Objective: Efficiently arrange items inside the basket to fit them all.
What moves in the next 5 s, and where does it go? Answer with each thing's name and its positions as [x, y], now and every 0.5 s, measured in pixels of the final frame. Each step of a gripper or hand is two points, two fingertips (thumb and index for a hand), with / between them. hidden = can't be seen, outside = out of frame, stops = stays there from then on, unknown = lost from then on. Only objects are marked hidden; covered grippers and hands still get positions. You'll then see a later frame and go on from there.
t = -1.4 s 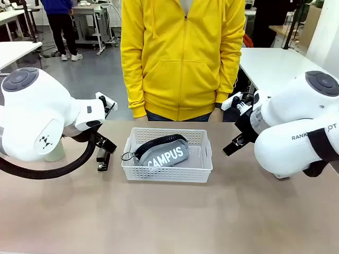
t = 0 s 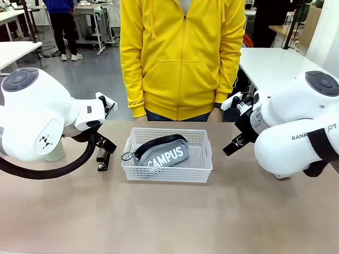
gray CAMPUS pencil case: [162, 151] [162, 151] [162, 151] [162, 151] [163, 146] [185, 150] [191, 151] stops
hand on the left: [148, 126]/[144, 133] [150, 119]/[147, 126] [152, 112]/[149, 119] [152, 119]/[147, 123] [155, 132]/[147, 132] [186, 136]/[179, 140] [192, 140]/[186, 143] [164, 113]/[160, 117] [146, 124]/[143, 131] [139, 125]/[136, 131] [137, 125]/[133, 132]
hand on the right: [207, 123]/[211, 130] [204, 116]/[207, 123] [201, 110]/[203, 117] [186, 113]/[190, 122] [174, 121]/[177, 129] [185, 119]/[192, 127] [195, 123]/[200, 132] [207, 113]/[209, 118] [206, 122]/[209, 128] [200, 121]/[203, 128] [201, 122]/[204, 128]
robot's left gripper: [112, 152]/[94, 140] [116, 150]/[97, 140] [73, 112]/[59, 117] outside outside outside stops
robot's right gripper: [242, 139]/[225, 152] [243, 140]/[225, 151] [278, 120]/[261, 107] outside outside outside outside outside outside [316, 148]/[288, 140] [306, 152]/[278, 144]

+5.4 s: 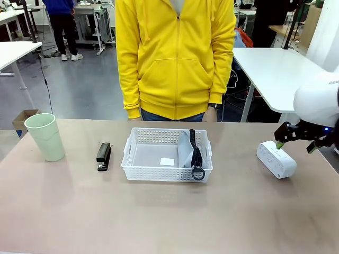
white power strip: [276, 159] [276, 159] [276, 159] [276, 159] [276, 159] [276, 159] [276, 159] [276, 159] [277, 159] [281, 153] [286, 149]
hand on the left: [143, 124]/[139, 131] [157, 124]/[153, 131] [152, 125]/[148, 132] [147, 126]/[143, 133] [148, 126]/[144, 133] stops
hand on the right: [202, 123]/[206, 129] [219, 123]/[222, 130] [215, 124]/[219, 131] [210, 124]/[213, 131] stops
robot's right gripper: [307, 152]/[279, 147] [298, 151]/[272, 149] [294, 153]/[269, 149] [292, 152]/[268, 154] [291, 152]/[270, 156] [290, 158]/[269, 161] [287, 164]/[266, 168] [284, 164]/[269, 167] [277, 163]/[271, 164] [280, 162]/[268, 164] [292, 150]/[277, 151]

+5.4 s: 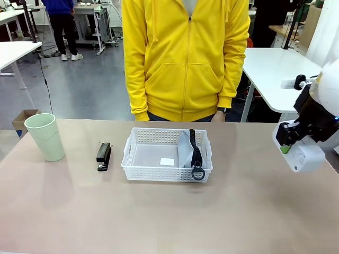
white power strip: [298, 146] [297, 149] [254, 141] [179, 136] [153, 144] [155, 144] [158, 148] [161, 155] stops
hand on the right: [211, 123]/[215, 130] [211, 123]/[215, 130] [210, 123]/[214, 130] [209, 123]/[213, 130] [208, 123]/[212, 130] [208, 123]/[211, 130] [208, 123]/[211, 130] [208, 123]/[211, 130] [208, 123]/[211, 130] [207, 123]/[211, 130] [203, 119]/[206, 125]
robot's right gripper: [301, 150]/[284, 151] [300, 153]/[283, 155] [256, 140]/[241, 144] [180, 135]/[168, 141] [155, 147]/[144, 152] [158, 143]/[147, 148] [163, 154]/[153, 159] [166, 160]/[155, 166] [167, 157]/[150, 167] [167, 154]/[148, 164] [182, 118]/[160, 125]

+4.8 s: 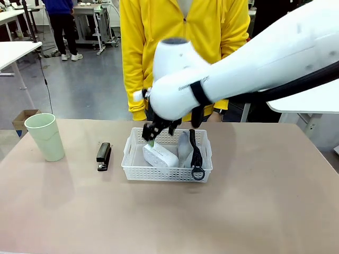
white power strip: [161, 157] [161, 157] [161, 157] [162, 157] [178, 155] stops
hand on the left: [148, 126]/[144, 133] [153, 118]/[149, 123] [157, 110]/[154, 114] [150, 132]/[144, 149] [170, 135]/[169, 148] [160, 121]/[159, 129] [149, 112]/[146, 117] [136, 126]/[132, 132] [133, 126]/[129, 132] stops
hand on the right: [207, 123]/[210, 130] [198, 112]/[199, 119] [189, 102]/[188, 108] [155, 127]/[156, 146] [164, 127]/[169, 149] [175, 112]/[174, 127] [186, 104]/[182, 113] [198, 122]/[201, 128] [200, 121]/[203, 128] [197, 123]/[200, 129] [195, 122]/[198, 128]
robot's left gripper: outside outside outside outside outside outside outside outside outside [49, 116]/[32, 120] [48, 115]/[31, 120]
robot's right gripper: [170, 137]/[151, 147] [225, 116]/[198, 112] [319, 142]/[305, 109] outside outside outside stops

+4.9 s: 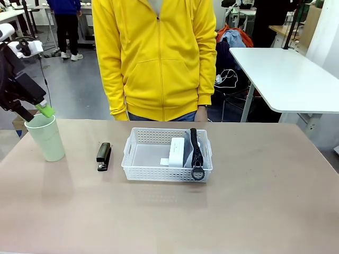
black stapler: [104, 157] [104, 157] [104, 157] [104, 157] [104, 157] [104, 157] [104, 157] [104, 157] [103, 156] [101, 156] [93, 142]
hand on the left: [130, 126]/[126, 132] [132, 124]/[129, 131] [144, 123]/[140, 130] [151, 122]/[147, 129] [154, 122]/[150, 129] [152, 121]/[148, 128] [151, 121]/[147, 128] [152, 121]/[148, 128] stops
hand on the right: [194, 122]/[198, 128] [195, 122]/[199, 129] [204, 122]/[208, 129] [213, 122]/[216, 129] [216, 123]/[219, 129] [213, 123]/[217, 129] stops
robot's left gripper: [49, 116]/[32, 120] [76, 119]/[52, 119] [100, 137]/[74, 134] [106, 151]/[79, 150] [106, 151]/[80, 150] [114, 160]/[88, 162] [113, 167]/[88, 170] [113, 163]/[89, 165] [103, 164]/[99, 165] [105, 161]/[96, 162] [105, 152]/[95, 153]

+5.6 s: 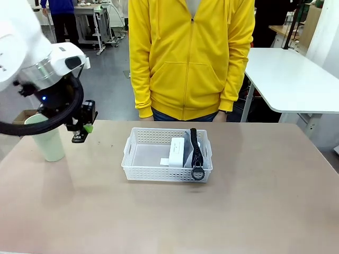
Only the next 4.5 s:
black stapler: [84, 125] [86, 126] [102, 126] [150, 133] [154, 146] [154, 156] [155, 159] stops
hand on the right: [213, 123]/[216, 130] [212, 123]/[215, 130] [212, 123]/[215, 130] [212, 123]/[215, 130] [212, 123]/[215, 130] [211, 123]/[215, 130] [210, 123]/[214, 130] [210, 123]/[213, 130] [208, 123]/[211, 129] [199, 120]/[203, 126]
robot's left gripper: [88, 131]/[78, 131] [91, 130]/[80, 130] [110, 129]/[99, 128] [159, 137]/[152, 133] [158, 152]/[151, 147] [155, 165]/[148, 160] [161, 168]/[145, 158] [159, 167]/[145, 156] [156, 159]/[139, 147] [138, 120]/[120, 117]

